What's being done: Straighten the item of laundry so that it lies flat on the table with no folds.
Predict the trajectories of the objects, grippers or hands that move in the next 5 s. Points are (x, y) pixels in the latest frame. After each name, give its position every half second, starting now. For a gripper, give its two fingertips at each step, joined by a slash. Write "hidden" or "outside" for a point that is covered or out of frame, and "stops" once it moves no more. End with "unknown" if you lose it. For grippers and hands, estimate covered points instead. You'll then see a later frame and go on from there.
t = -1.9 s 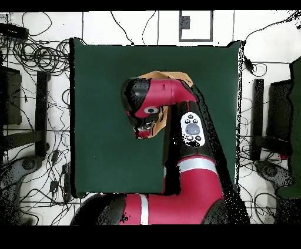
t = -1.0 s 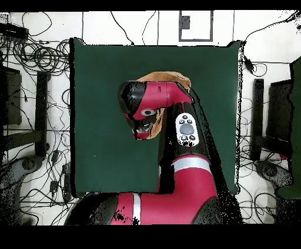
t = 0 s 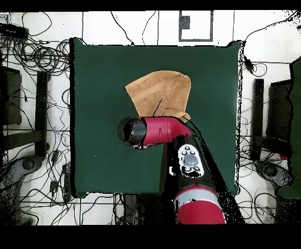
gripper: (143, 139)/(143, 139) (143, 140)/(143, 140) (140, 145)/(140, 144) (139, 155)/(138, 145) (142, 154)/(142, 145) (155, 128)/(156, 118) (161, 99)/(164, 89) (159, 93)/(161, 83) (158, 90)/(158, 90) (156, 88)/(156, 88) (152, 78)/(152, 78)

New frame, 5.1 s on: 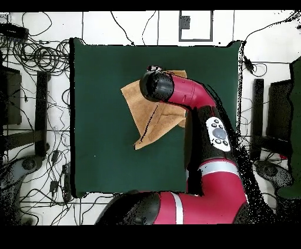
tan towel: (157, 103) (157, 103) (157, 103) (157, 103) (157, 103) (158, 102) (157, 99) (156, 97) (154, 94) stops
gripper: (150, 78)/(150, 78) (141, 90)/(141, 90) (132, 102)/(132, 102) (133, 103)/(133, 103) (133, 102)/(133, 102) (135, 93)/(135, 93) (133, 84)/(133, 84) (130, 71)/(130, 71) (128, 68)/(128, 68) (123, 72)/(123, 72) (118, 74)/(118, 74)

